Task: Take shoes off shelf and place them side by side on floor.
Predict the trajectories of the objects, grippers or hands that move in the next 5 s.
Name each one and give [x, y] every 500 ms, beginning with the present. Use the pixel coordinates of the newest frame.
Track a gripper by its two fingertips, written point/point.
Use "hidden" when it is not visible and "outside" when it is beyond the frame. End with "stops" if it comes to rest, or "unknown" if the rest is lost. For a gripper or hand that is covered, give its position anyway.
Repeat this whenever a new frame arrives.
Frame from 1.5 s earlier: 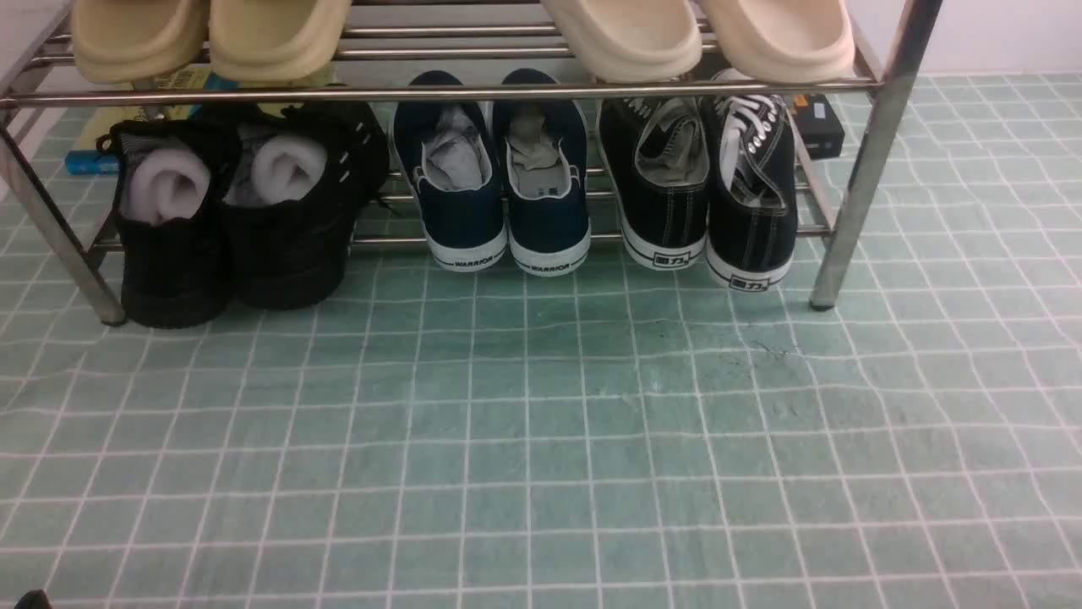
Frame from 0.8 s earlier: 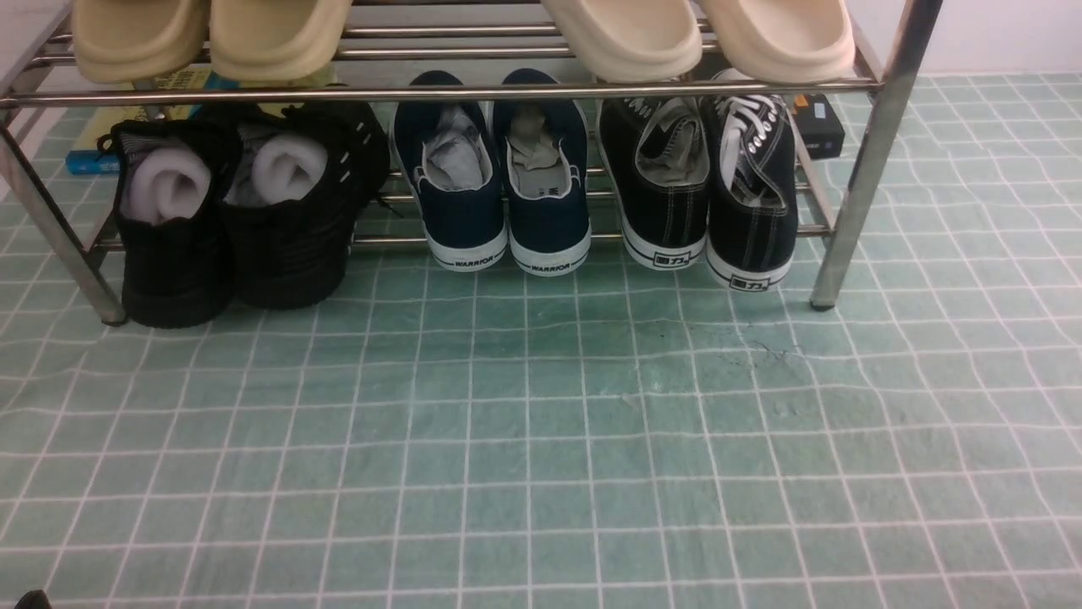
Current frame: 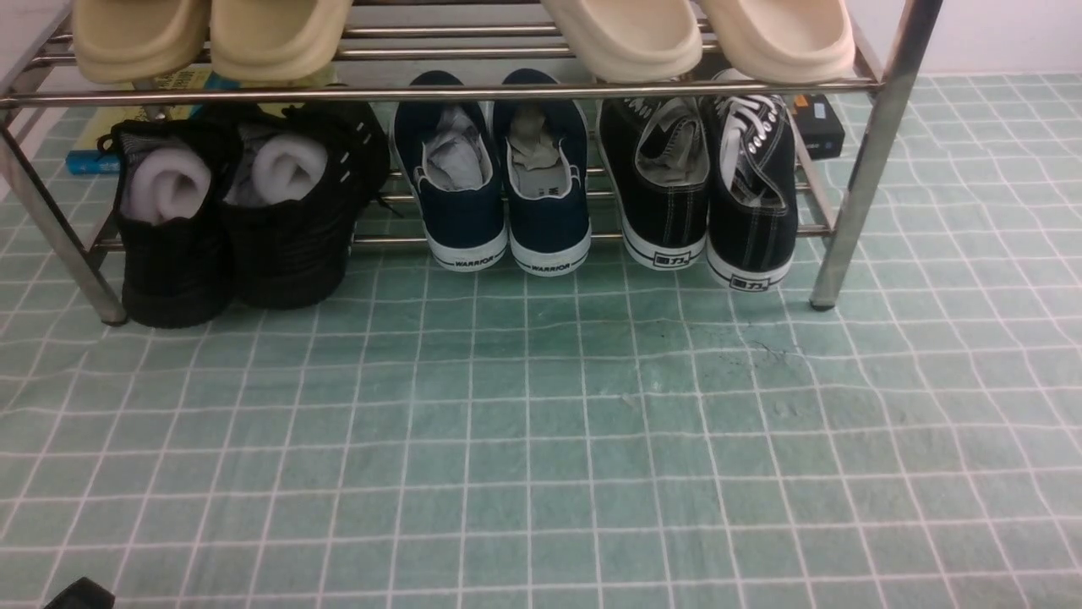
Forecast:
navy slip-on shoe: [451, 173] [451, 173] [451, 173] [451, 173] [451, 173] [451, 173] [452, 174] [448, 173] [402, 213] [367, 438] [383, 423]
robot's left gripper: outside/[88, 605] outside/[94, 594] [69, 530]/[69, 530] [238, 280]/[264, 269] [391, 211]/[443, 194] [387, 171]/[436, 153] [409, 202]/[442, 190] [407, 172]/[413, 170] [323, 192]/[330, 190] [302, 440]/[308, 437] [327, 457]/[336, 452]

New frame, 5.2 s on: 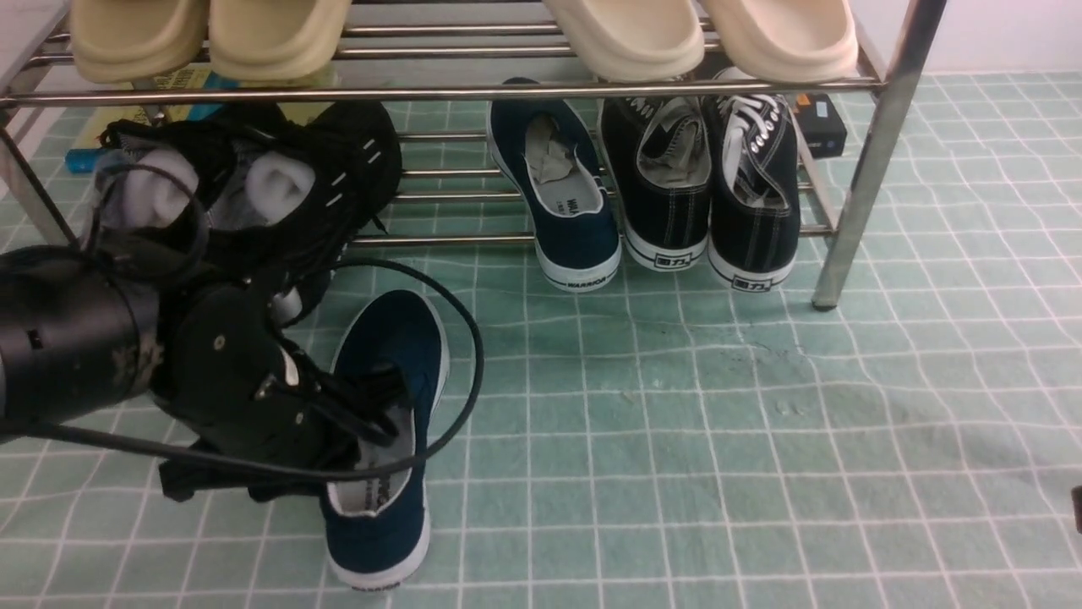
navy slip-on shoe: [556, 184] [556, 184] [556, 184] [557, 185] [559, 187] [565, 243] [573, 335] [560, 379] [538, 394] [503, 401] [502, 422]
robot's left gripper: [326, 478]/[351, 467] [204, 294]/[228, 288] outside outside [24, 402]/[26, 401] stops
robot's right gripper: [1080, 514]/outside [932, 462]/[968, 443] [587, 319]/[631, 288] [468, 225]/[523, 190] [504, 257]/[555, 222] [495, 241]/[499, 239] [536, 406]/[541, 403] [520, 442]/[526, 439] [489, 451]/[495, 448] [454, 456]/[465, 452] [420, 417]/[482, 391]

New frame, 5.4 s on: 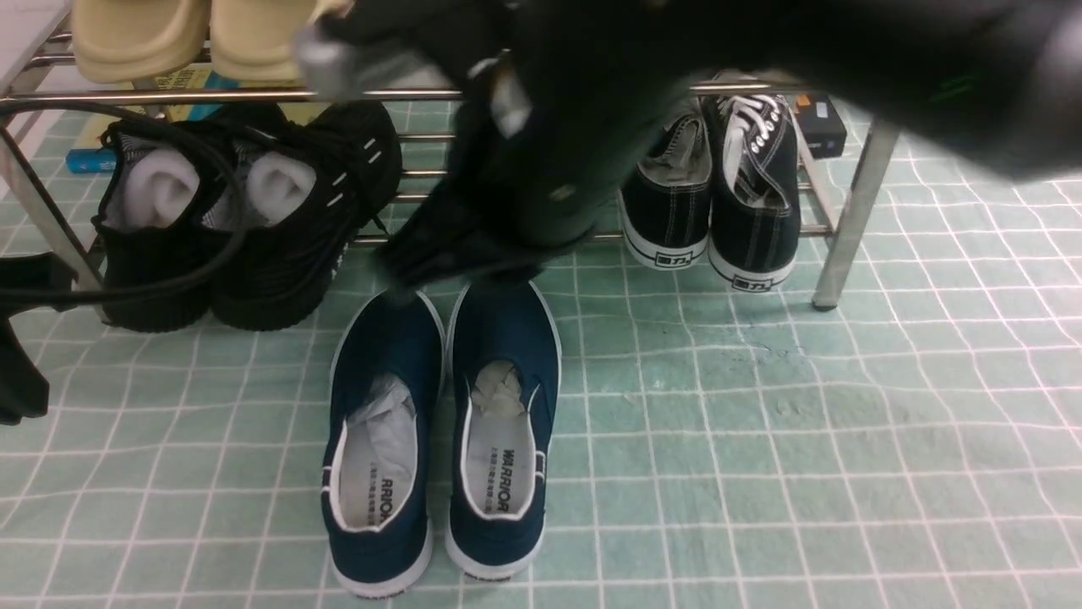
robot's left gripper: [19, 404]/[34, 399] [19, 401]/[36, 396] [7, 400]/[26, 395] outside outside outside outside outside outside outside outside
robot's right gripper: [478, 273]/[499, 260] [975, 352]/[975, 352] [948, 509]/[948, 509] [949, 520]/[951, 518] [1062, 520]/[1065, 518] outside outside stops

